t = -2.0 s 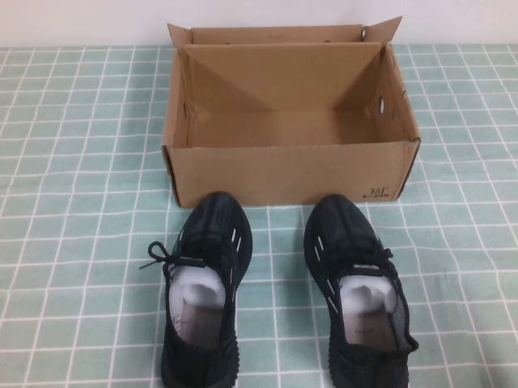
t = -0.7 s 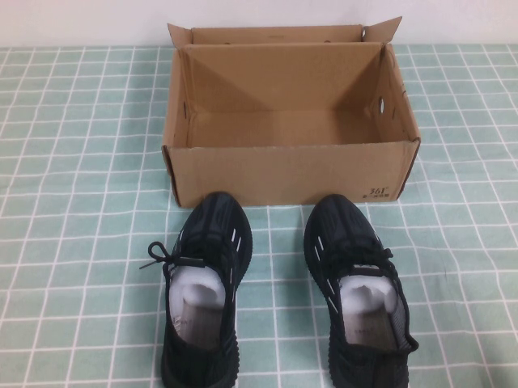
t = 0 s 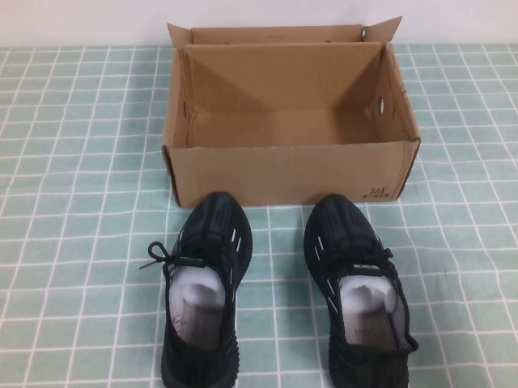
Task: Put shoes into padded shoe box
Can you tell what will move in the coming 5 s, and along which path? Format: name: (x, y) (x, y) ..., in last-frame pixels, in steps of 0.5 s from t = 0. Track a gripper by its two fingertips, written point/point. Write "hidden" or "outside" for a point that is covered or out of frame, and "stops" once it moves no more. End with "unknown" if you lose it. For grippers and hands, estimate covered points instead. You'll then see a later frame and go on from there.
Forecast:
black sneaker: (359, 293) (359, 293) (359, 293) (359, 293) (359, 293) (359, 293) (359, 293) (359, 293) (359, 293) (359, 293) (352, 300)
robot's right gripper: outside outside outside outside outside outside (440, 209)/(440, 209) (372, 276)/(382, 233) (346, 280)/(354, 242) (352, 257)/(352, 256) (354, 238)/(355, 238)

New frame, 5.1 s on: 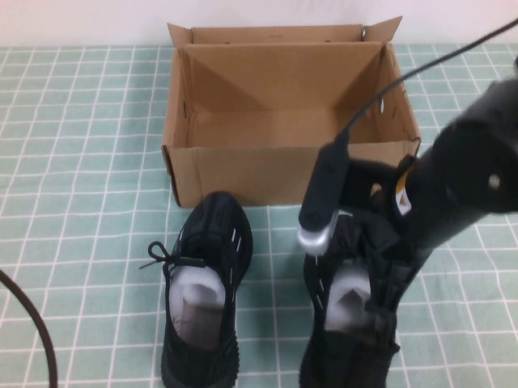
black sneaker: (350, 302) (316, 231) (318, 139) (313, 92) (303, 75) (294, 58) (291, 68) (292, 94) (292, 108) stops
robot's right gripper: (352, 231)/(352, 230) (367, 103)/(368, 103) outside outside outside outside outside (293, 4)/(293, 4) outside/(288, 9) outside outside

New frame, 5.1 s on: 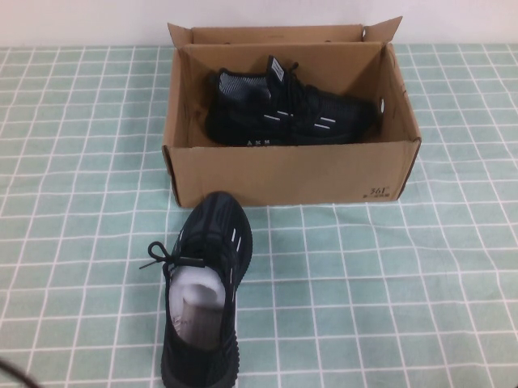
robot's left gripper: outside (32, 301)/(32, 302) (80, 347)/(80, 347) (84, 348)/(84, 348) (75, 282)/(78, 286) (119, 260)/(137, 301) (144, 239)/(160, 278) (170, 229)/(179, 269) (181, 232)/(191, 270) (191, 241)/(200, 276) (194, 272)/(194, 273)

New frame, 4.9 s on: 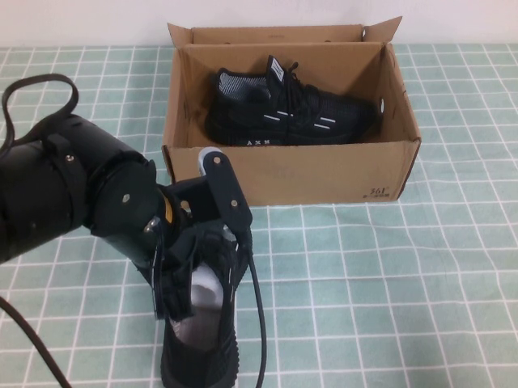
black sneaker: (205, 291) (248, 271) (293, 151) (311, 74) (307, 85) (301, 106) (295, 126) (290, 141) stops
robot's left gripper: (192, 267)/(193, 268) (215, 254)/(216, 254) (277, 77)/(277, 77) (332, 21)/(332, 21) (312, 32)/(312, 32) (317, 75)/(317, 75) (310, 102)/(311, 101) (302, 109)/(326, 99) (273, 22)/(278, 22) (132, 35)/(133, 36) (74, 243)/(75, 244)

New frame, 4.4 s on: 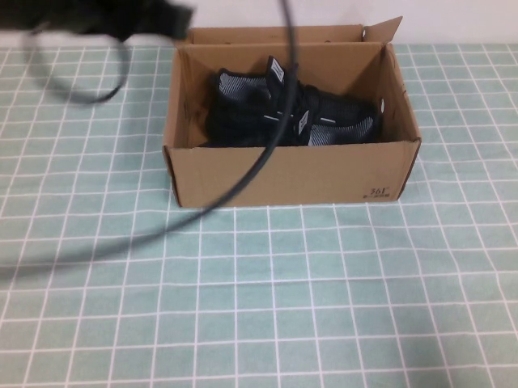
robot's left gripper: outside (83, 230)/(84, 230) (68, 250)/(69, 250) (67, 250)/(68, 250) outside outside outside stops

